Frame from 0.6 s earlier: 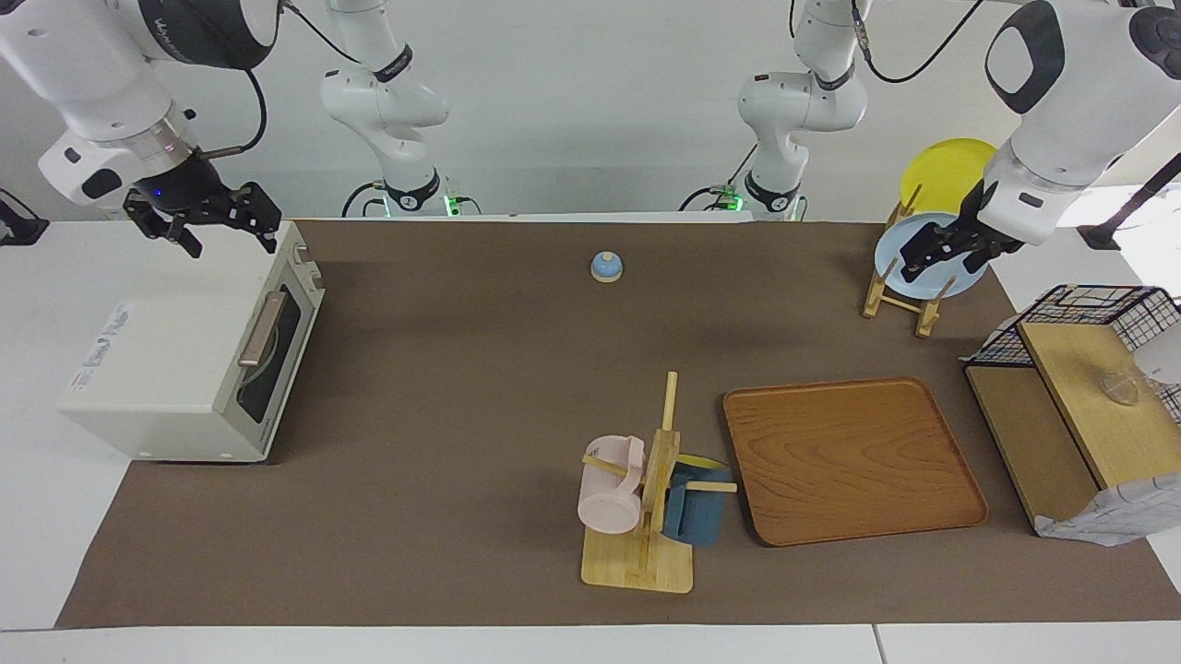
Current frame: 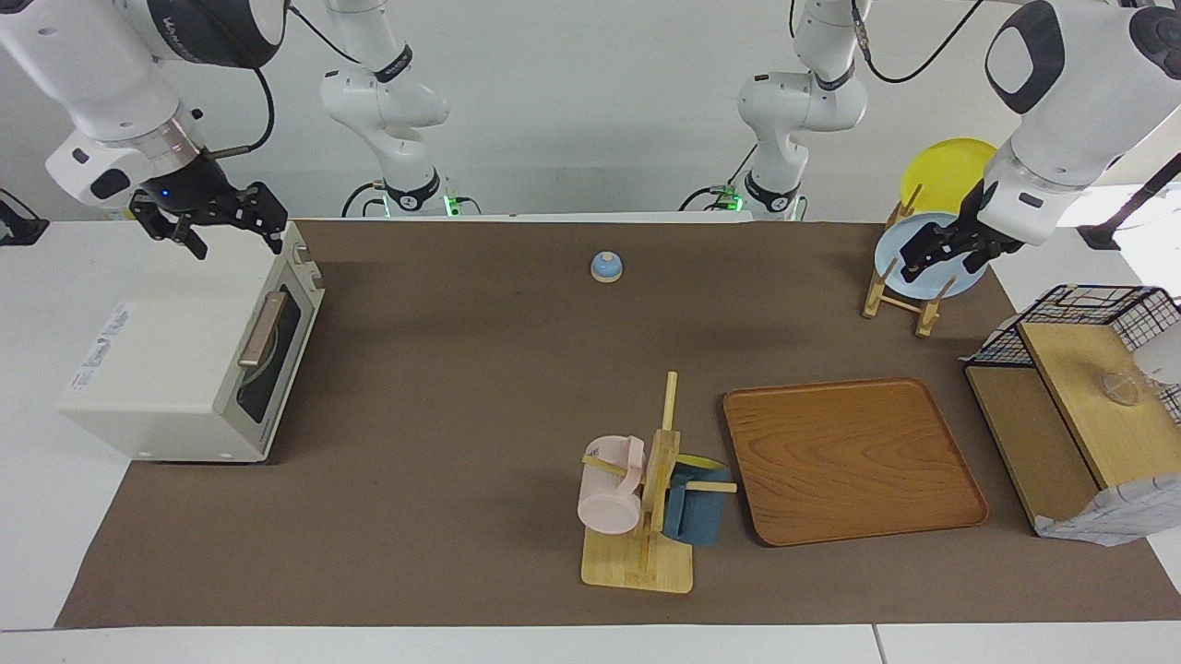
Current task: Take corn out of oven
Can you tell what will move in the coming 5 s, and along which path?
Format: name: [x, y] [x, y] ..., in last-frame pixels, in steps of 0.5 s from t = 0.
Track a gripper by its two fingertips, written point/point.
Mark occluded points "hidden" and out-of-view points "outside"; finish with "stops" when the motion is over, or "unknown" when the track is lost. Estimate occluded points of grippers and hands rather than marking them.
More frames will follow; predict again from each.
oven door with glass window: [271, 358] [271, 358] [271, 358] [271, 358] [301, 369] [333, 382] stops
pale green plate: hidden hidden hidden hidden hidden [275, 360] [275, 360] [275, 360] [325, 358] [468, 355] [607, 373]
yellow corn cob: hidden hidden hidden hidden hidden [275, 350] [275, 350] [275, 351] [324, 351] [459, 348] [601, 368]
robot's right gripper: [205, 253]/[275, 249] [256, 294]/[280, 291] [271, 332]/[271, 332] [262, 332]/[262, 332] [353, 366]/[353, 366] [401, 398]/[408, 397] [322, 355]/[359, 357] [320, 366]/[353, 367] [355, 361]/[357, 361] [520, 346]/[522, 346] [659, 372]/[661, 372]

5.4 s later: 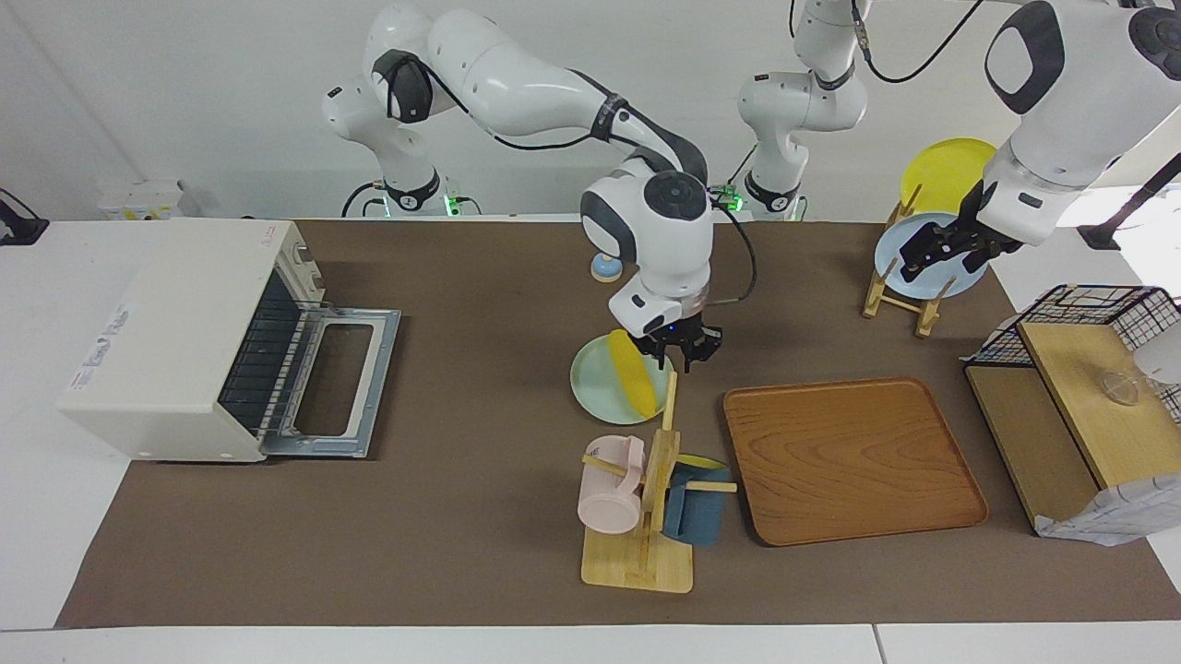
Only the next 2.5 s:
oven door with glass window: [334, 382] [334, 382] [334, 382] [334, 382] [329, 377] [276, 362]
yellow corn cob: [631, 373] [620, 374] [622, 375] [625, 376] [675, 389] [846, 436]
robot's left gripper: [912, 275]/[970, 265] [784, 329]/[834, 316] [638, 372]/[682, 357] [618, 392]/[649, 380] [663, 404]/[689, 393] [846, 449]/[877, 445]
robot's right gripper: [663, 368]/[686, 371] [462, 387]/[471, 387] [412, 399]/[412, 399] [396, 392]/[397, 392] [382, 383]/[383, 383] [305, 344]/[311, 344]

